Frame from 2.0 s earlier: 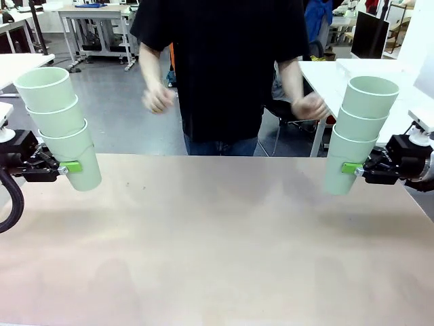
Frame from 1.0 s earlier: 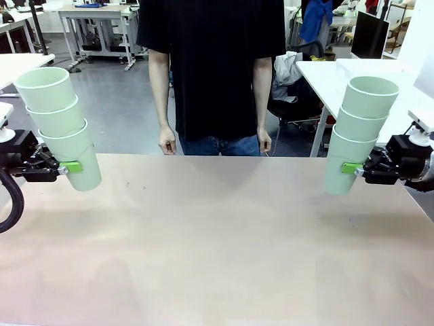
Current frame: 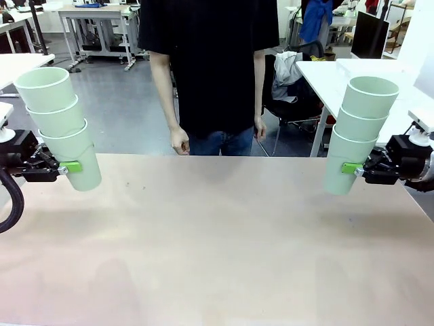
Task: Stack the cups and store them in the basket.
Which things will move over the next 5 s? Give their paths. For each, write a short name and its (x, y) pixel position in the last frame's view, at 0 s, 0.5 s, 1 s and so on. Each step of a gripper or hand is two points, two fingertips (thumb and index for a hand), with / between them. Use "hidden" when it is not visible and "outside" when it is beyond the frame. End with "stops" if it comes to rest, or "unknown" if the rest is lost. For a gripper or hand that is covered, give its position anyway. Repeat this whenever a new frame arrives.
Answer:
white plastic basket: (372, 79) (372, 79) (372, 79) (372, 79) (372, 79) (372, 79) (365, 68) (353, 51) (342, 43) (336, 51) (331, 57)
hand on the left: (187, 149)/(183, 153) (204, 151)/(199, 155) (246, 144)/(241, 147) (288, 130)/(283, 134) (302, 124)/(298, 128) (320, 100)/(317, 105) (336, 75)/(334, 83) (351, 49)/(351, 62) (352, 35)/(354, 54) (343, 44)/(341, 61) (323, 48)/(323, 67)
hand on the right: (258, 137)/(261, 139) (262, 121)/(264, 124) outside outside outside (336, 84)/(347, 67) outside outside outside (325, 33)/(325, 30) (335, 38)/(341, 36)

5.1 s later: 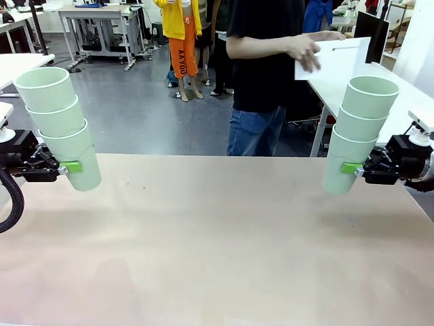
white plastic basket: (330, 58) (296, 79) (262, 101) (240, 102) (224, 99) (220, 113) (219, 132) (219, 144) (221, 147) (223, 149) (224, 146)
hand on the left: (319, 49)/(319, 68) (263, 63)/(262, 79) (207, 77)/(205, 90) (190, 79)/(185, 87) (170, 67)/(158, 73) (160, 77)/(149, 87) (152, 94)/(144, 108) (148, 105)/(143, 121) (151, 106)/(146, 123) (154, 104)/(150, 122) (157, 92)/(151, 111)
hand on the right: (337, 39)/(344, 38) (322, 56)/(328, 57) (307, 74)/(312, 77) (293, 75)/(295, 84) (291, 66)/(299, 73) (291, 78)/(298, 88) (291, 96)/(295, 111) (293, 109)/(295, 127) (296, 115)/(297, 133) (299, 121)/(298, 138) (301, 125)/(298, 142)

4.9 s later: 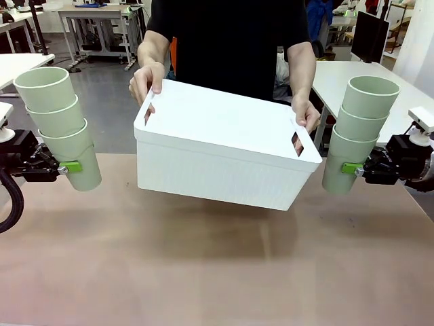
stack of pale green cups: (357, 134) (361, 131) (393, 77) (358, 48) (307, 25) (277, 20) (277, 24) (268, 33) (249, 75) (229, 121) (222, 138)
hand on the right: (301, 124)/(298, 142) (301, 126)/(298, 145) (303, 130)/(297, 147) stops
robot's right gripper: (333, 147)/(341, 166) (336, 145)/(345, 164) (375, 100)/(389, 113) (365, 47)/(377, 49) (313, 36)/(319, 37) (281, 37)/(284, 41) (286, 42)/(289, 46) (282, 46)/(285, 50) (260, 85)/(261, 98) (241, 130)/(240, 146) (236, 142)/(235, 157)

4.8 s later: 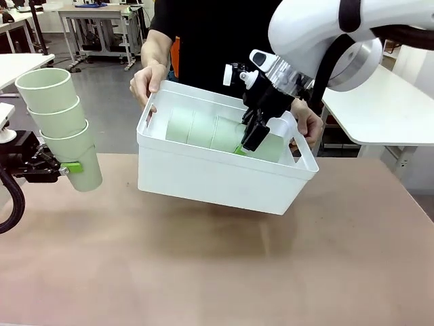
stack of pale green cups: (223, 135) (220, 143) (224, 151) (226, 158) (228, 165) (229, 170) (229, 173) (229, 172) (230, 170) hidden hidden
hand on the left: (154, 92)/(153, 110) (153, 92)/(153, 111) (153, 94)/(153, 113) (152, 97)/(152, 115) (152, 100)/(152, 118) (151, 102)/(151, 120) (150, 104)/(151, 121) (149, 104)/(151, 121) (148, 103)/(151, 121) (147, 107)/(150, 124) (146, 111)/(150, 128)
hand on the right: (303, 133)/(294, 143) (303, 133)/(294, 143) (304, 133)/(294, 143) (303, 134)/(293, 143) (303, 135)/(293, 144) (302, 133)/(293, 143) (302, 130)/(294, 140) (303, 126)/(295, 137) (304, 121)/(297, 133) (303, 115)/(297, 128) (302, 108)/(298, 121)
robot's right gripper: (236, 142)/(235, 157) (233, 149)/(230, 167) (238, 158)/(235, 178) (236, 162)/(233, 183) (242, 153)/(239, 174) (278, 122)/(275, 139) (309, 91)/(305, 102) (331, 109)/(323, 120) stops

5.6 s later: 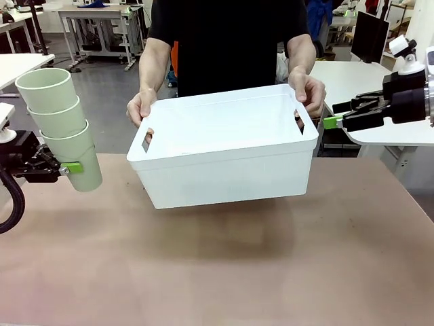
stack of pale green cups: (62, 128) (62, 122) (68, 90) (108, 67) (146, 67) (170, 71) (193, 77) (210, 86) (220, 103) (222, 126) (227, 140)
hand on the left: (144, 115)/(150, 132) (144, 118)/(150, 135) (144, 121)/(149, 137) (145, 122)/(151, 139) (146, 123)/(151, 140) (145, 123)/(151, 140) (144, 124)/(150, 141) (144, 125)/(150, 141) (145, 126)/(151, 143) stops
robot's left gripper: (82, 167)/(94, 146) (83, 167)/(94, 146) (73, 134)/(86, 116) (105, 108)/(116, 92) (124, 107)/(131, 91) (129, 110)/(137, 93) (176, 108)/(184, 91) (199, 113)/(204, 98) (200, 130)/(204, 113) (203, 150)/(207, 132) (210, 164)/(213, 146)

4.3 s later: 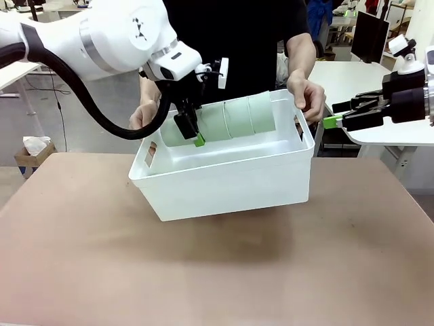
stack of pale green cups: (220, 121) (225, 135) (229, 147) (226, 151) (219, 158) (217, 160) (216, 159) (214, 157) (213, 154) hidden hidden
white plastic basket: (226, 155) (224, 154) (223, 153) (224, 156) (227, 159) (226, 157) (226, 156) (225, 153) (225, 151) (226, 142) (226, 133)
hand on the left: (146, 127)/(153, 145) (146, 128)/(152, 145) (147, 129)/(152, 144) (148, 132)/(154, 147) (151, 135)/(156, 149) (151, 133)/(157, 147) (150, 130)/(156, 144) (150, 121)/(154, 136) (149, 111)/(152, 128) (153, 103)/(154, 119) (157, 94)/(159, 110)
hand on the right: (300, 107)/(298, 120) (298, 105)/(296, 118) (296, 104)/(295, 116) (297, 108)/(295, 121) (299, 114)/(296, 126) (299, 111)/(297, 124) (299, 112)/(297, 124) (301, 114)/(298, 126) (303, 116)/(298, 129) (300, 110)/(296, 123) (297, 102)/(293, 114)
robot's left gripper: (202, 145)/(205, 127) (206, 158)/(209, 140) (214, 168)/(215, 150) (213, 171)/(215, 151) (211, 167)/(213, 146) (202, 147)/(205, 128) (166, 109)/(172, 94) (103, 119)/(114, 103) (88, 137)/(99, 121) stops

